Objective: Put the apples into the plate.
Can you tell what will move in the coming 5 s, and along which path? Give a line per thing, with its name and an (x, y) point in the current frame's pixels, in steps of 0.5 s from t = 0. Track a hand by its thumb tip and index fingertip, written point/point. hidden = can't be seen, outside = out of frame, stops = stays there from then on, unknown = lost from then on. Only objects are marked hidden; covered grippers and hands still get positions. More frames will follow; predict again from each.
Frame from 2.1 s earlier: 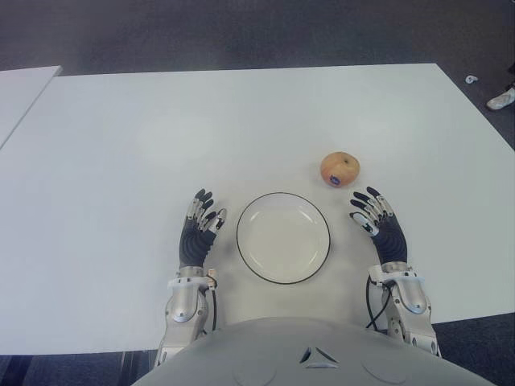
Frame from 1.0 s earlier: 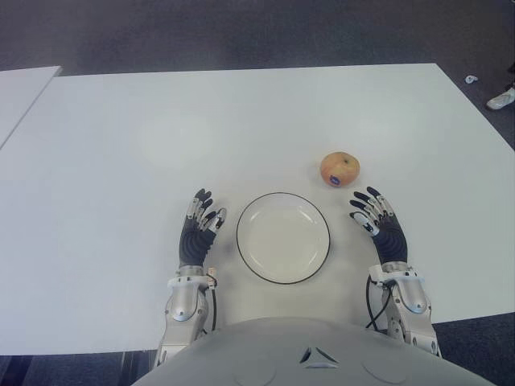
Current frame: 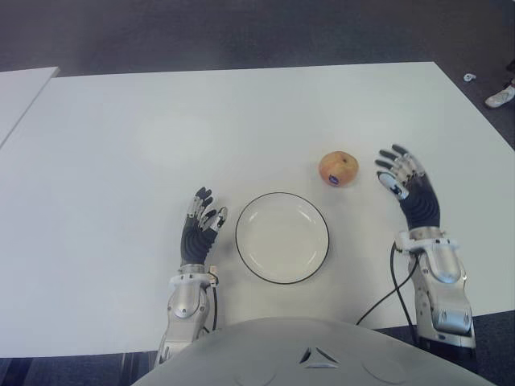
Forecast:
right robot hand: (378, 173)/(394, 146) (361, 165)/(373, 127) (343, 157)/(352, 108) (331, 153)/(338, 99) (329, 154)/(335, 105) (326, 156)/(332, 110) (322, 159)/(328, 115) (318, 165)/(320, 120) (318, 170)/(318, 126) (319, 177)/(318, 133) (320, 184)/(320, 141)

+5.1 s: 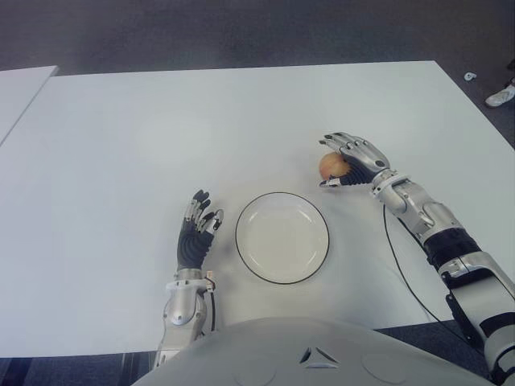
red-yellow apple: (340, 169) (340, 169) (338, 168) (338, 168) (338, 169) (338, 169) (338, 168) (337, 168) (337, 159) (337, 147) (331, 155)
left robot hand: (220, 211)/(202, 191) (217, 211)/(199, 192) (213, 218)/(194, 199) (211, 221)/(192, 202) (208, 223)/(191, 205) (205, 226)/(189, 208) (205, 225)/(190, 207) (204, 224)/(190, 207) (206, 219)/(191, 201) (209, 216)/(193, 197) (211, 215)/(195, 197)
right robot hand: (320, 185)/(320, 142) (318, 188)/(319, 146) (315, 187)/(319, 144) (315, 186)/(321, 147) (315, 186)/(323, 150) (315, 186)/(324, 153) (314, 186)/(323, 153) (314, 186)/(323, 153) (315, 178)/(322, 143) (315, 171)/(320, 131) (310, 181)/(312, 138)

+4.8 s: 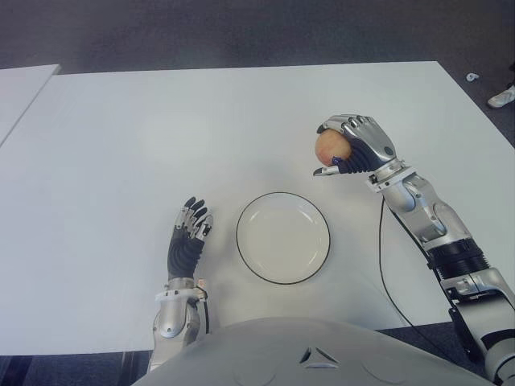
red-yellow apple: (336, 148) (323, 166) (303, 194) (294, 208) (284, 218) stops
right robot hand: (314, 174)/(318, 131) (303, 193)/(303, 148) (287, 225)/(280, 179) (282, 240)/(272, 194) (273, 250)/(261, 205) (272, 249)/(262, 206) (272, 249)/(262, 207) (270, 249)/(258, 200) (268, 249)/(254, 194) (273, 242)/(258, 183) (278, 233)/(264, 171)

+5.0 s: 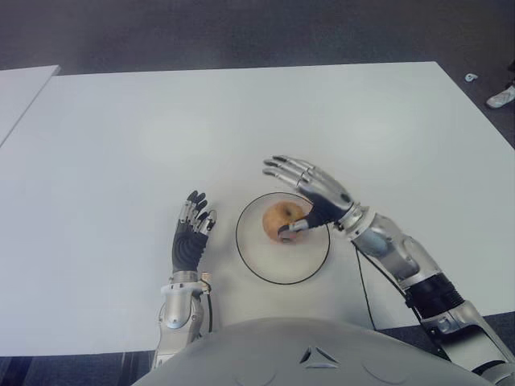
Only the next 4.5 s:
left robot hand: (214, 211)/(196, 191) (214, 211)/(196, 191) (213, 211)/(196, 192) (208, 210)/(190, 190) (205, 209)/(189, 190) (204, 208)/(190, 191) (204, 210)/(191, 191) (206, 211)/(193, 193) (207, 213)/(195, 195) (208, 215)/(198, 197)
right robot hand: (278, 233)/(264, 171) (307, 198)/(298, 143) (346, 179)/(348, 151) (353, 187)/(355, 163) (356, 196)/(358, 172) (354, 203)/(358, 178) (349, 203)/(354, 178) stops

